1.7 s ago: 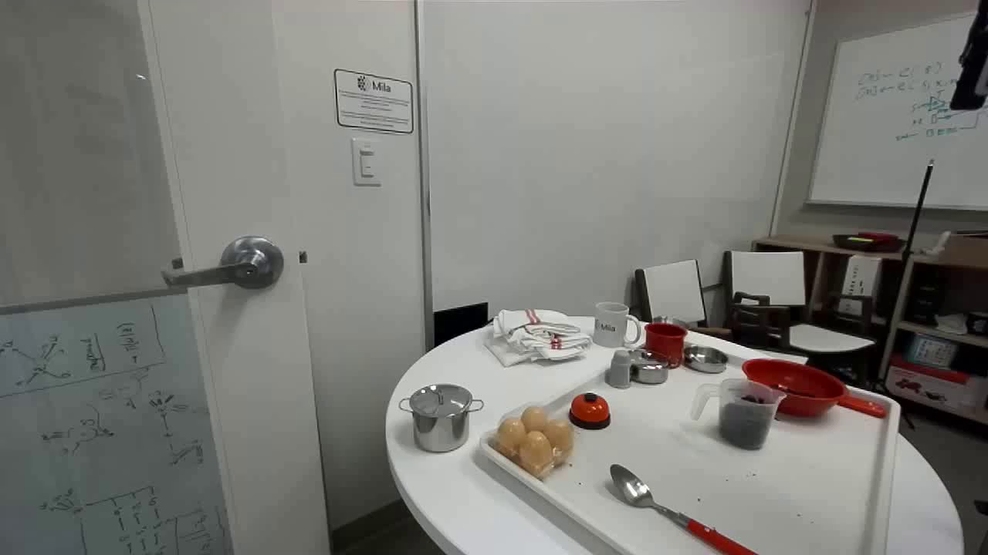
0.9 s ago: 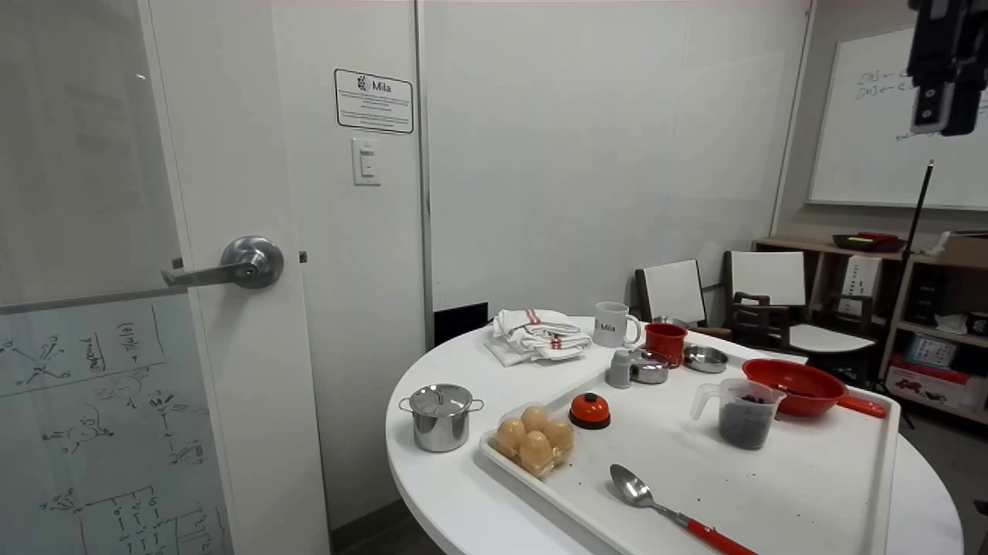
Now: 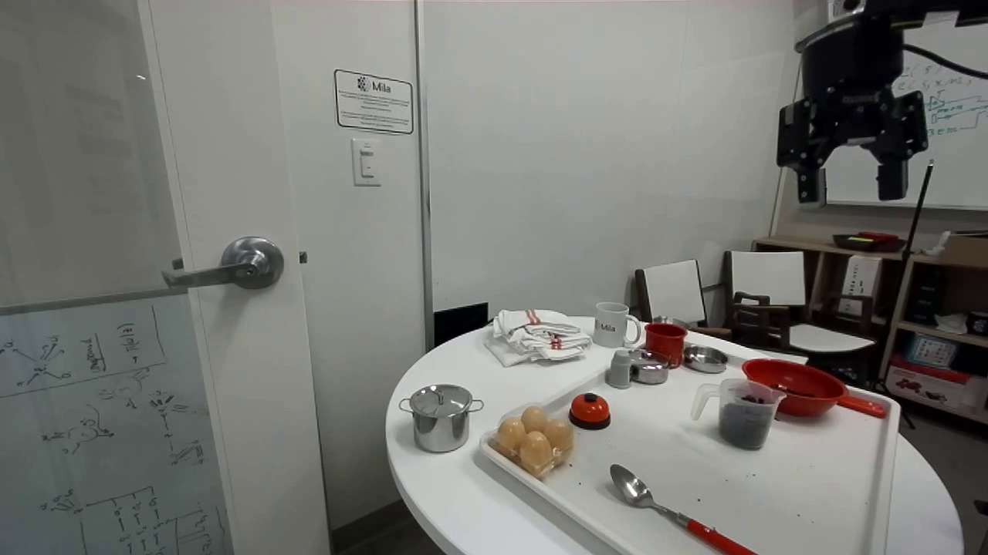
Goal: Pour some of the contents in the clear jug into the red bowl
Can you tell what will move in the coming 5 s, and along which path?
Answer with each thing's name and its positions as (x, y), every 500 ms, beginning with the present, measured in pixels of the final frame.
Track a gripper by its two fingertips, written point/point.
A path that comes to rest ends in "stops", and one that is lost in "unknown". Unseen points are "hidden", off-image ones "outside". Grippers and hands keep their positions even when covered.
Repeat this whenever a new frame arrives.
gripper: (887, 199)/(815, 208) (864, 226)/(779, 235) (773, 287)/(697, 289) (737, 302)/(669, 297) (723, 320)/(664, 315) (715, 352)/(677, 343) (724, 373)/(710, 362) (752, 383)/(745, 367) (751, 367)/(731, 348) (721, 352)/(708, 332) (717, 377)/(700, 354)

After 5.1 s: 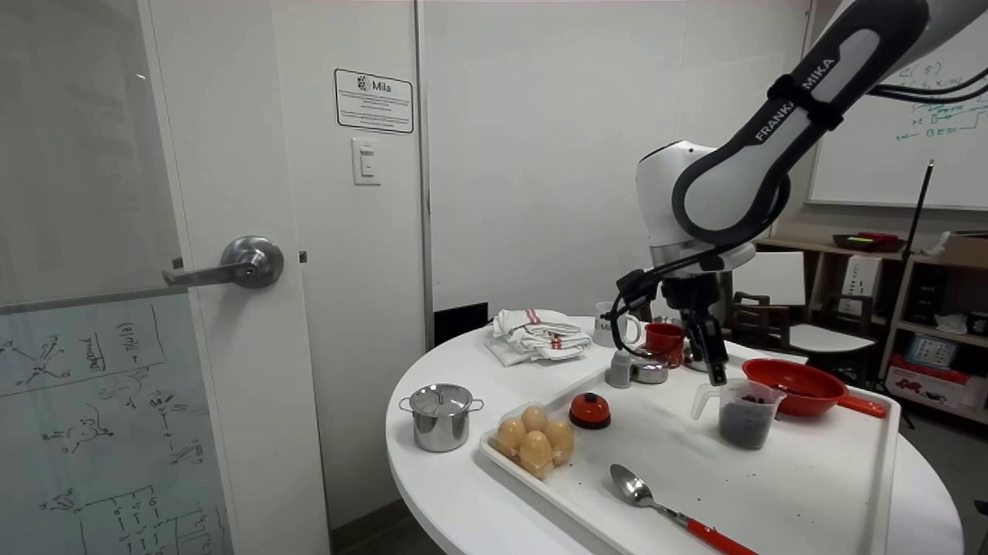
clear plastic jug with dark contents: (744, 413) (744, 414) (744, 415) (752, 415) (763, 418) (764, 419) (763, 408) (762, 393) (761, 382) (761, 378) (761, 373)
gripper: (718, 383)/(701, 360) (732, 404)/(714, 380) (735, 406)/(717, 382) (731, 406)/(720, 389) (729, 403)/(713, 379) (734, 409)/(724, 393) (735, 413)/(732, 406) (728, 396)/(721, 390) (743, 364)/(730, 359) (770, 358)/(754, 355) (750, 352)/(736, 348)

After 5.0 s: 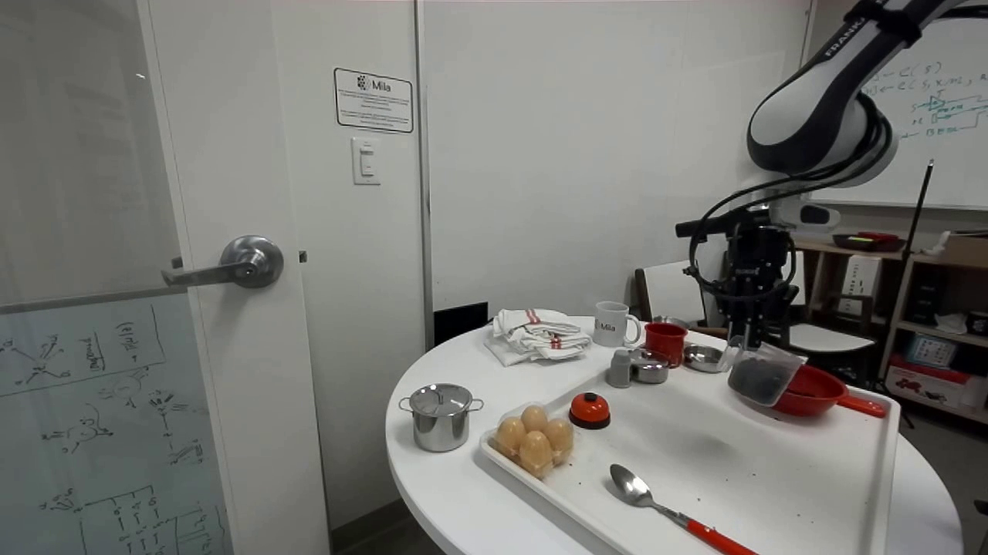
clear plastic jug with dark contents: (761, 373) (758, 361) (760, 350) (766, 333) (760, 319) (778, 321) (788, 326) (797, 333) (775, 327) (773, 319) (779, 311)
gripper: (750, 352)/(736, 348) (737, 330)/(728, 328) (749, 328)/(741, 326) (766, 312)/(757, 308) (771, 296)/(763, 292) (795, 298)/(787, 294) (808, 299)/(801, 296) (820, 311)/(812, 306) (790, 313)/(781, 306) (783, 299)/(774, 292) (803, 293)/(794, 286)

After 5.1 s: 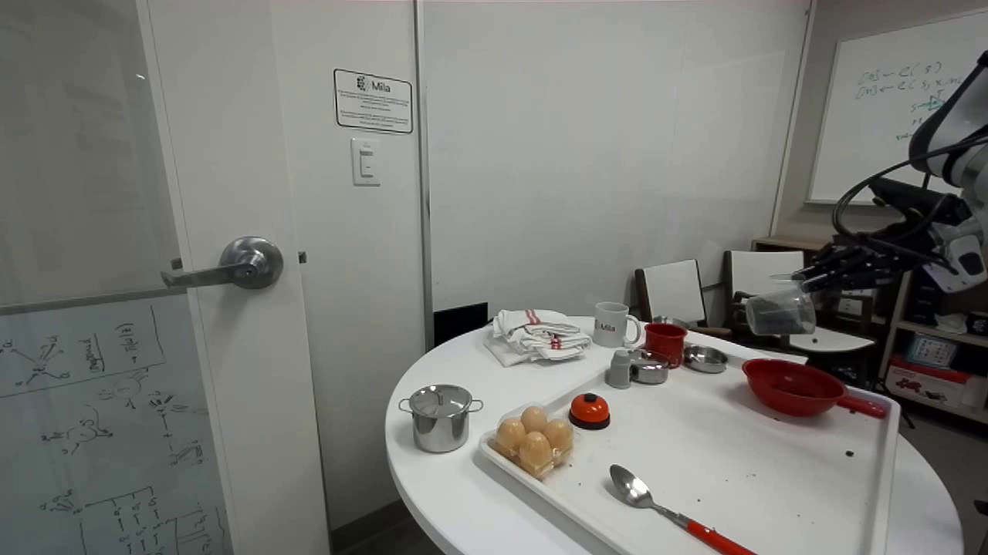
clear plastic jug with dark contents: (780, 310) (784, 313) (786, 314) (781, 322) (773, 321) (768, 308) (784, 293) (786, 288) (784, 296) (782, 310) (780, 325)
gripper: (804, 292)/(794, 285) (811, 295)/(801, 288) (816, 295)/(806, 287) (813, 309)/(802, 301) (782, 313)/(770, 305) (778, 296)/(765, 289) (814, 273)/(801, 267) (819, 263)/(807, 257) (823, 275)/(810, 269) (811, 298)/(798, 291) (801, 303)/(783, 297)

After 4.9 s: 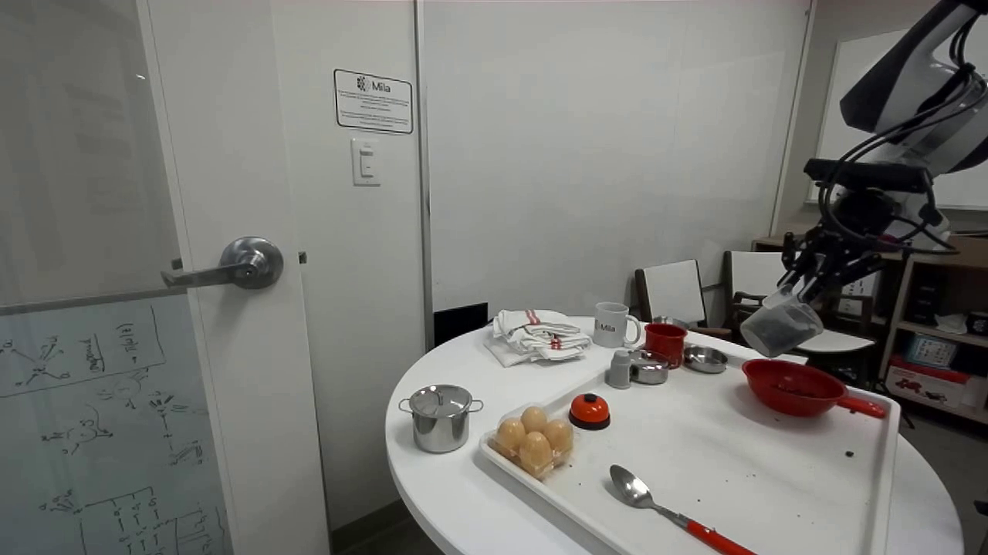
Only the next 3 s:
clear plastic jug with dark contents: (781, 322) (774, 343) (771, 364) (763, 386) (743, 403) (730, 414) (729, 417)
gripper: (801, 302)/(784, 296) (788, 317)/(768, 314) (766, 350)/(747, 347) (752, 381)/(736, 379) (716, 399)/(705, 394) (707, 409)/(697, 403) (712, 398)/(683, 385)

